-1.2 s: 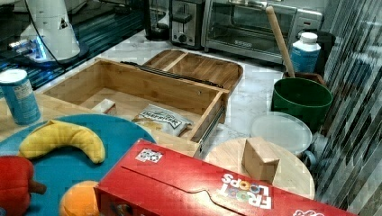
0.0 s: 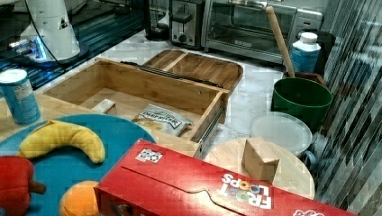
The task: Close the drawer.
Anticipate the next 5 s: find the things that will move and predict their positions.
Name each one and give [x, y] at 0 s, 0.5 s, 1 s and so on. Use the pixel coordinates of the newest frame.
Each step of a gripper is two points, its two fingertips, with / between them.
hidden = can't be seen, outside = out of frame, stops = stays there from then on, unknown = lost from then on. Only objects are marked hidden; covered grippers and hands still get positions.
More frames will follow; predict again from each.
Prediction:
wooden drawer with black handle: [140, 106] [140, 106] [140, 106] [140, 106] [140, 106] [137, 108] [133, 112] [127, 117] [114, 128] [102, 140] [94, 147]
white snack packet: [162, 121] [162, 121] [162, 121] [162, 121] [162, 121] [160, 123] [156, 126] [153, 129] hidden hidden hidden
small white and red box: [103, 109] [103, 109] [103, 109] [103, 109] [103, 109] [101, 111] [97, 114] [94, 116] hidden hidden hidden
black robot gripper: outside outside outside outside [181, 68]/[184, 69] [178, 72]/[180, 73] [171, 78]/[175, 79] [164, 85]/[169, 86] [157, 95]/[161, 96] [149, 105]/[154, 106] [146, 113]/[151, 115]

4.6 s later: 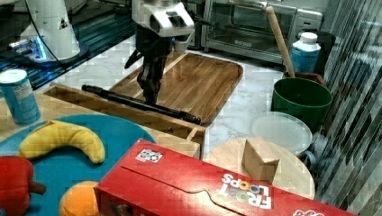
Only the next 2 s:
wooden drawer with black handle: [99, 142] [93, 148] [86, 154] [84, 157] [84, 157]
black robot gripper: [147, 107]/[152, 108] [146, 115]/[151, 116] [144, 123]/[150, 125] [144, 126]/[150, 128] [144, 126]/[150, 128]

